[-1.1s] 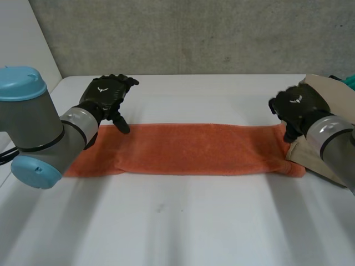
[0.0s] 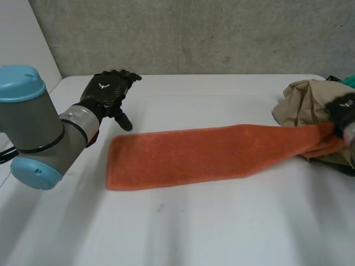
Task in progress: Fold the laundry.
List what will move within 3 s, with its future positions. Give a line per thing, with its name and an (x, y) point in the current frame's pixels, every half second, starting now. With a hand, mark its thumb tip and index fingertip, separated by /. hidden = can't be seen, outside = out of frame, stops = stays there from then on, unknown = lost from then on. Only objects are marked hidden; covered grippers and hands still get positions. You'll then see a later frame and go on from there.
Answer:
orange towel: (214, 154) (164, 158) (163, 159) (161, 159) (165, 159) (179, 164) (175, 168)
left robot hand: (129, 129)/(140, 78) (92, 115)/(99, 61) (100, 118)/(108, 64) (103, 132)/(111, 87) (106, 143)/(114, 104) (109, 142)/(119, 96) (112, 140)/(121, 91)
right robot hand: (338, 135)/(331, 123) (114, 152)/(100, 163) (166, 152)/(150, 123) (188, 162)/(176, 138) (214, 168)/(206, 151) (207, 161)/(194, 158) (159, 152)/(137, 164)

